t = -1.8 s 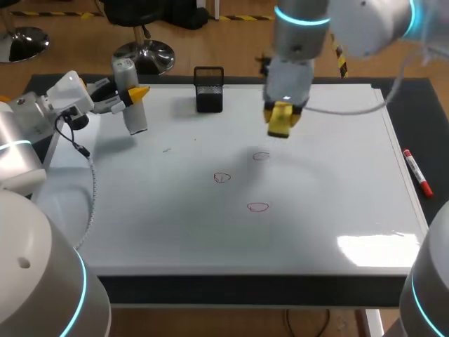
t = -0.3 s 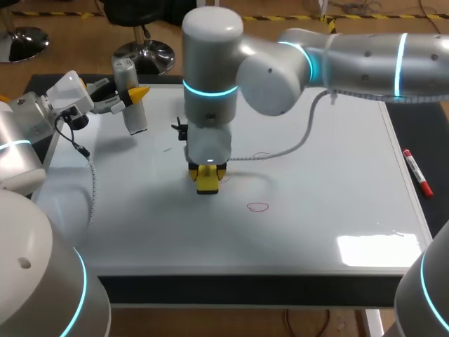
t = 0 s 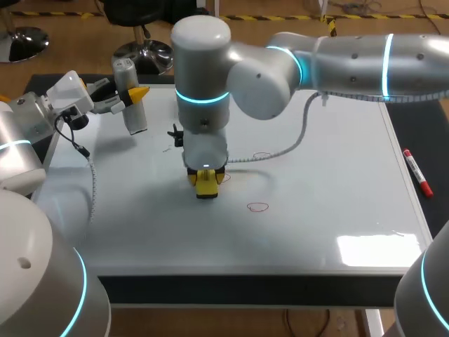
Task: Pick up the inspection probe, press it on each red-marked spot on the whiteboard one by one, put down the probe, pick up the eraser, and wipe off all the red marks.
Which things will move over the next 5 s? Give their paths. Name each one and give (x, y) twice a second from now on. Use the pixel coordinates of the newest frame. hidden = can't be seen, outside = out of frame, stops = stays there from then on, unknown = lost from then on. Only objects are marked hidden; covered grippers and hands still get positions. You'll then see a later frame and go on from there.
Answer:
yellow whiteboard eraser: (207, 181) (208, 185) (216, 185) (227, 185) (229, 181) (225, 157) (217, 160) (216, 172) (217, 179) (220, 182) (227, 182)
robot's right gripper: (207, 181) (209, 185) (218, 186) (230, 186) (230, 182) (226, 158) (217, 160) (215, 172) (217, 180) (220, 182) (229, 182)

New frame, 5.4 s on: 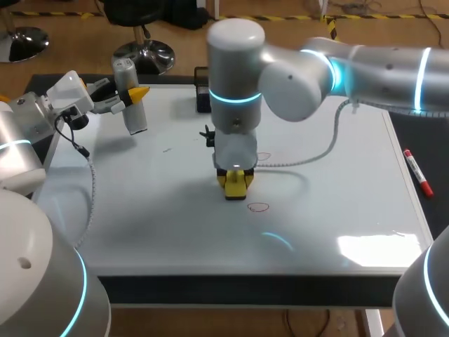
yellow whiteboard eraser: (235, 183) (236, 169) (240, 154) (261, 134) (301, 113) (335, 102) (346, 100) (356, 99) (363, 98) stops
gray inspection probe: (130, 97) (130, 97) (130, 97) (130, 97) (130, 97) (130, 97) (130, 97) (130, 97) (139, 97) (161, 99) (183, 100)
robot's left gripper: (137, 80) (137, 80) (137, 80) (137, 80) (137, 80) (137, 80) (137, 80) (137, 80) (137, 80) (144, 84) (179, 86)
robot's right gripper: (237, 183) (238, 180) (239, 154) (258, 134) (306, 115) (342, 104) (362, 102) stops

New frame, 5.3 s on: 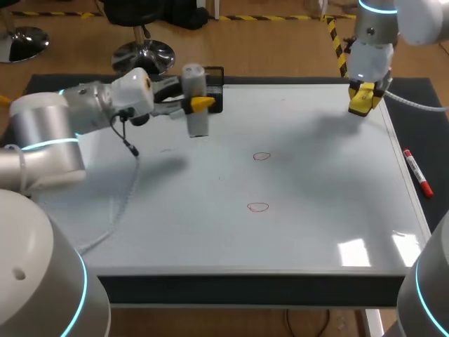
gray inspection probe: (196, 101) (234, 108) (264, 117) (267, 124) (268, 125) (267, 127) (265, 127) (264, 128) (264, 128) (264, 126) (251, 112)
robot's left gripper: (204, 86) (253, 92) (278, 105) (280, 112) (282, 114) (279, 117) (277, 120) (276, 120) (276, 120) (276, 119) (266, 104)

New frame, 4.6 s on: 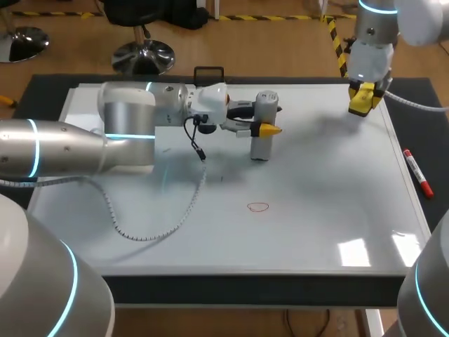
yellow whiteboard eraser: (363, 98) (363, 98) (363, 98) (363, 98) (363, 98) (348, 100) (325, 104) (301, 107) (273, 135) (258, 151) (254, 156)
gray inspection probe: (264, 126) (248, 109) (205, 100) (165, 98) (146, 102) stops
robot's left gripper: (276, 117) (260, 100) (217, 89) (172, 86) (151, 89) stops
robot's right gripper: (365, 101) (365, 101) (365, 101) (365, 101) (365, 101) (365, 101) (342, 101) (301, 110) (271, 137) (258, 154) (255, 156)

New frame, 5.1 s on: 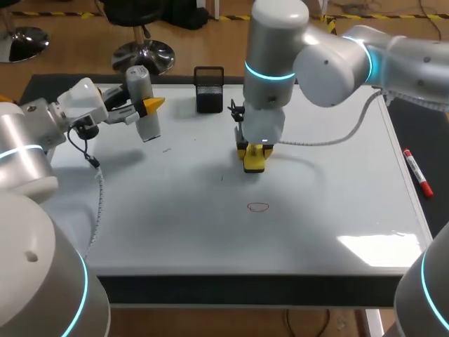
yellow whiteboard eraser: (254, 156) (255, 161) (261, 160) (269, 159) (277, 159) (285, 151) (290, 131) (300, 115) (318, 106) (336, 97) (344, 92)
robot's right gripper: (254, 156) (255, 162) (258, 162) (274, 162) (283, 163) (281, 152) (284, 130) (301, 114) (330, 102) (343, 98) (345, 95)

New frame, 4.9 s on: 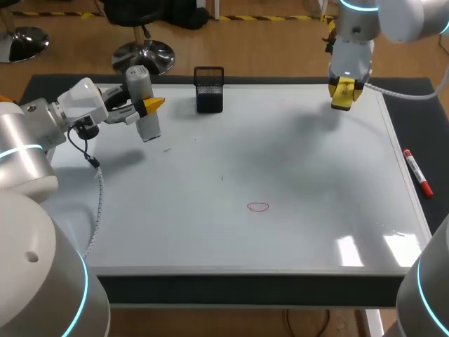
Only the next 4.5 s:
gray inspection probe: (143, 104) (143, 104) (149, 105) (185, 124) (221, 143) (249, 160) (260, 172) (263, 176) stops
robot's left gripper: (151, 90) (151, 90) (157, 92) (189, 104) (230, 130) (267, 155) (274, 163) (276, 168) stops

